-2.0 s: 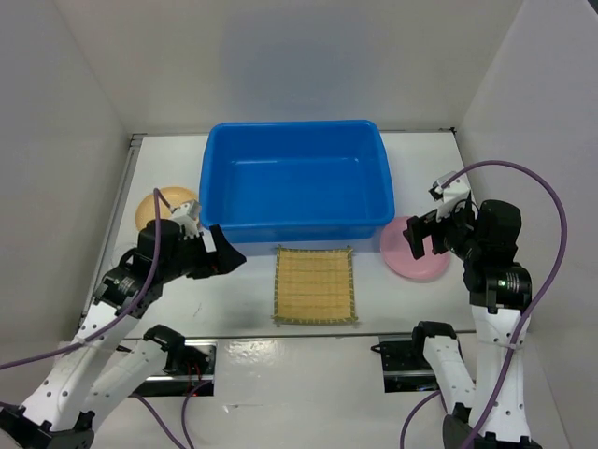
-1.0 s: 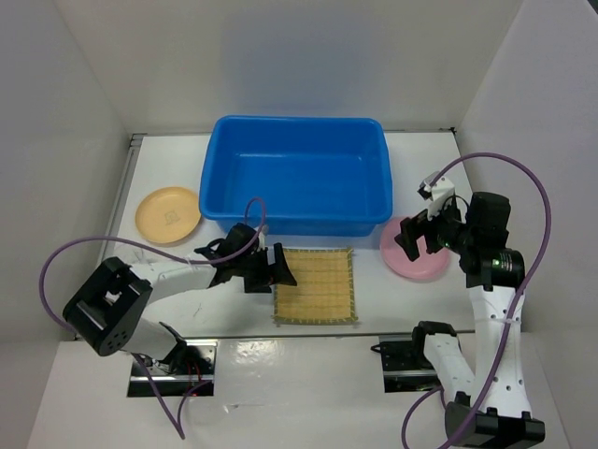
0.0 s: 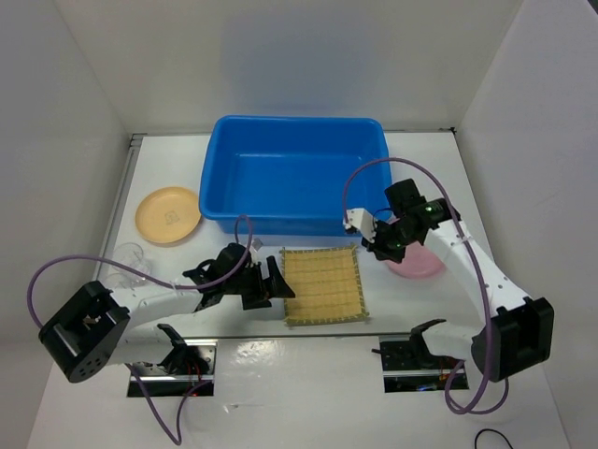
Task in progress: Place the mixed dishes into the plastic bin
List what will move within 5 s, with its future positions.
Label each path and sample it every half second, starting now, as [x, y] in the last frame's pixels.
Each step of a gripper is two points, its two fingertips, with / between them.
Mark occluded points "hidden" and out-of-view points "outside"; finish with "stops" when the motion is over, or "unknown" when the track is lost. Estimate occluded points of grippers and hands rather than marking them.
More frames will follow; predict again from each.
blue plastic bin: [296, 175] [296, 175] [296, 175] [296, 175] [297, 173] [307, 160] stops
square woven bamboo tray: [324, 285] [324, 285] [326, 284] [329, 281] [315, 270] [313, 216] [306, 207] [314, 165] [323, 159] [328, 172] [325, 174]
robot's left gripper: [272, 304]/[294, 295] [273, 303]/[295, 294] [284, 298]/[303, 289] [307, 292]/[307, 292] [291, 285]/[291, 285] [285, 213]/[285, 212] [284, 219]/[285, 219] [292, 152]/[292, 151] [310, 171]/[311, 171] [299, 178]/[316, 160] [168, 145]/[190, 122]
robot's right gripper: [378, 259]/[378, 259] [351, 295]/[351, 295] [353, 292]/[353, 292] [358, 290]/[358, 290] [381, 225]/[382, 224] [430, 232]/[436, 231] [434, 231]/[438, 230] stops

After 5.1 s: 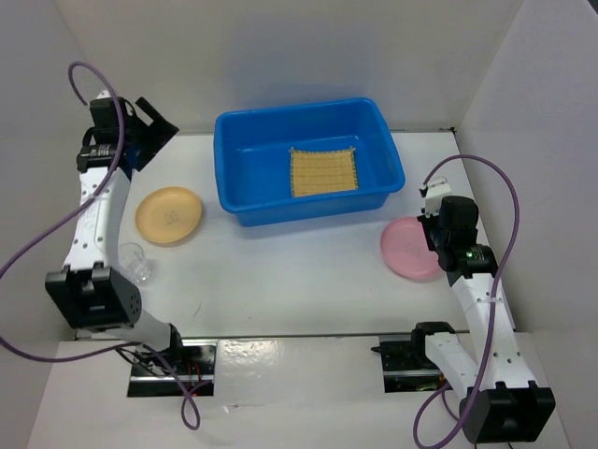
orange plate: [168, 215] [170, 214] [176, 212] [170, 215] [167, 212] [167, 215] [161, 210] [162, 181] [201, 151] [282, 173] [288, 172]
robot's left gripper: [157, 153]/[179, 130] [180, 211]/[202, 196] [206, 210]/[209, 209] [201, 204]/[201, 204] [200, 202]/[200, 202] [189, 212]/[206, 208] [192, 210]/[192, 210] [185, 158]/[185, 158] [235, 108]/[235, 108] [315, 167]/[315, 167] [320, 170]/[320, 170]

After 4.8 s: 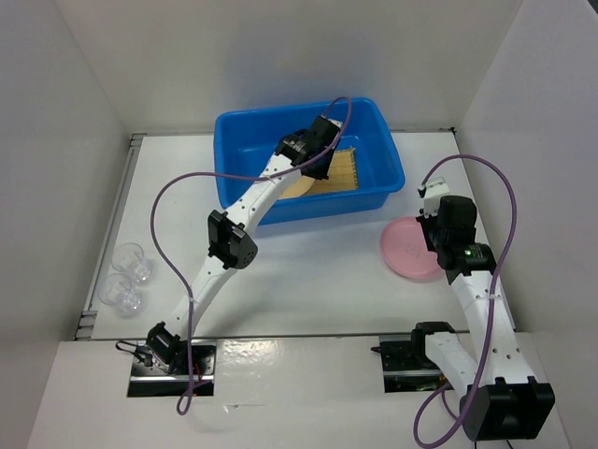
blue plastic bin: [308, 161] [308, 161] [308, 161] [310, 161] [319, 159] stops
square woven bamboo tray: [324, 174] [324, 174] [324, 174] [326, 174] [335, 172] stops
orange plate: [286, 175] [290, 168] [293, 172] [273, 175] stops
robot's left gripper: [319, 175]/[319, 175] [324, 163]/[325, 164] [319, 164]/[336, 165] [241, 143]/[267, 133] [219, 158]/[244, 146] [239, 140]/[266, 134] [254, 147]/[279, 142] [258, 172]/[282, 168] [271, 175]/[293, 171] [263, 136]/[288, 126] [257, 148]/[285, 139]
robot's right gripper: [433, 233]/[437, 232] [435, 233]/[440, 232] [433, 235]/[439, 233] [431, 237]/[438, 235] [430, 238]/[436, 236] [429, 239]/[436, 237] [429, 240]/[435, 238] [428, 240]/[435, 238] [422, 222]/[425, 220] [343, 150]/[354, 138] [291, 183]/[298, 173]

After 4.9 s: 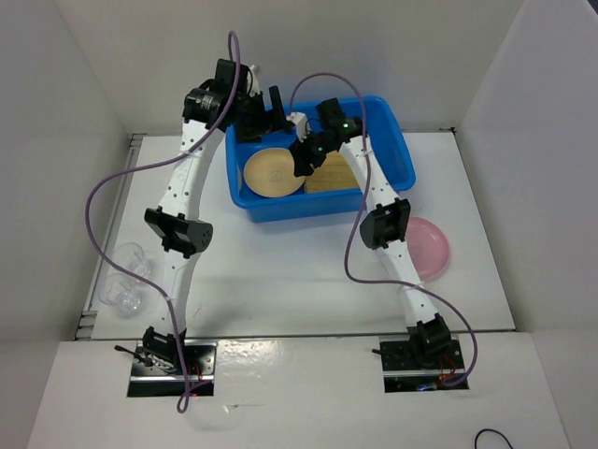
square woven bamboo tray: [337, 171] [339, 171] [339, 171] [342, 170] [345, 169] [346, 168] [350, 168] stops
orange plate: [275, 172] [277, 173] [278, 173] [281, 181] [290, 180] [324, 153] [343, 157] [351, 160] stops
robot's left gripper: [262, 139]/[290, 131] [247, 162]/[277, 155] [246, 162]/[276, 155] [244, 166]/[274, 159] [243, 166]/[272, 159] [243, 166]/[272, 159] [242, 169]/[272, 162] [225, 158]/[255, 149] [213, 184]/[239, 169] stops
robot's right gripper: [296, 176]/[304, 165] [293, 178]/[305, 168] [297, 170]/[310, 163] [303, 174]/[305, 172] [312, 166]/[312, 166] [349, 137]/[349, 137] [370, 137]/[373, 136] [370, 129]/[395, 123] [466, 196]/[492, 201] [442, 248]/[461, 253] [440, 258]/[440, 258]

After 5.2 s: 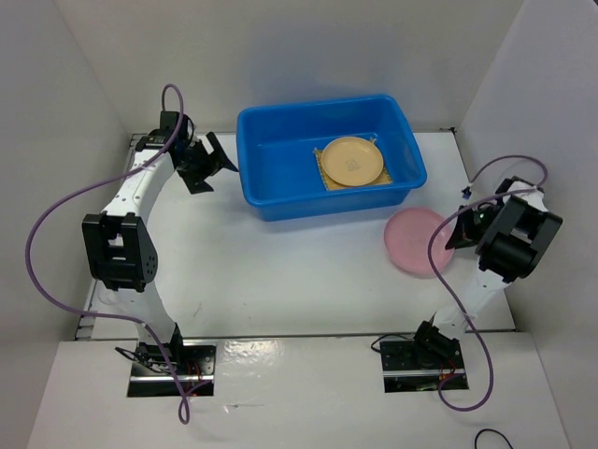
blue plastic bin: [331, 157] [331, 157] [331, 157] [331, 157] [331, 157] [331, 157] [333, 160] [337, 167] stops
square woven bamboo tray: [353, 167] [353, 167] [353, 167] [353, 167] [353, 167] [353, 167] [355, 171] [361, 180] stops
orange plate: [352, 161] [352, 161] [352, 161] [352, 161] [352, 161] [352, 161] [354, 165] [360, 174] stops
pink plate: [420, 240] [448, 183] [367, 169] [363, 163] [350, 164] [352, 159] [354, 162] [360, 171] stops
clear plastic cup: hidden hidden hidden [132, 263] [132, 263] [132, 263] hidden [132, 263] [132, 263] [132, 263] [140, 247]
clear plastic cup: [121, 293] [121, 293] [121, 293] hidden hidden hidden hidden hidden hidden hidden [117, 318]
robot's left gripper: [214, 188]/[236, 170] [211, 188]/[233, 170] [202, 180]/[225, 163] [193, 183]/[217, 164] [183, 192]/[208, 172] [151, 215]/[179, 199] [148, 245]/[171, 234] [136, 242]/[159, 230] [129, 247]/[151, 235] [133, 263]/[153, 251] [133, 228]/[133, 228]
robot's right gripper: [447, 248]/[447, 248] [490, 167]/[490, 167] [384, 152]/[384, 152] [381, 146]/[381, 146] [358, 151]/[373, 145] [355, 154]/[374, 144] [378, 181]/[398, 172] [400, 193]/[426, 177] [411, 170]/[439, 157] [409, 166]/[437, 154] [409, 157]/[439, 143]

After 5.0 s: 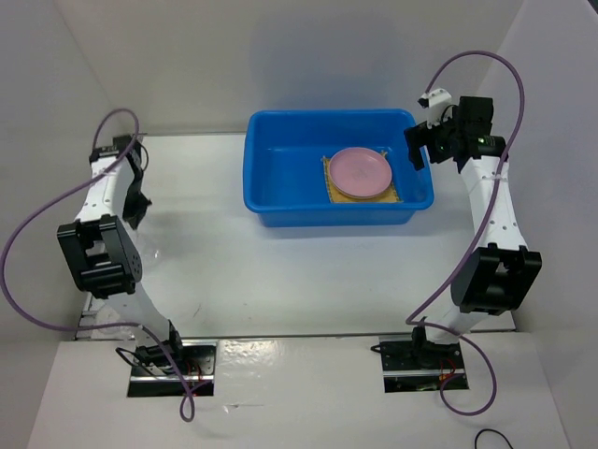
clear plastic cup: [140, 247] [150, 180] [152, 176] stops
clear plastic cup: [117, 318] [117, 318] [117, 318] [117, 318] [117, 318] [117, 318] [117, 318] hidden hidden hidden [120, 189]
robot's left gripper: [133, 228]/[133, 228] [153, 129]/[153, 129] [149, 162]/[170, 149] [142, 213]/[167, 195] [155, 273]/[174, 248] [127, 288]/[140, 260] [105, 303]/[113, 273] [106, 315]/[113, 288] [112, 317]/[121, 294] [127, 301]/[127, 301] [130, 178]/[130, 178]
robot's right gripper: [409, 157]/[439, 143] [409, 164]/[439, 151] [410, 173]/[439, 161] [371, 190]/[392, 170] [349, 191]/[362, 166] [341, 196]/[353, 171] [343, 187]/[354, 161] [348, 187]/[358, 160] [354, 186]/[366, 160] [353, 182]/[366, 157] [370, 186]/[389, 163]

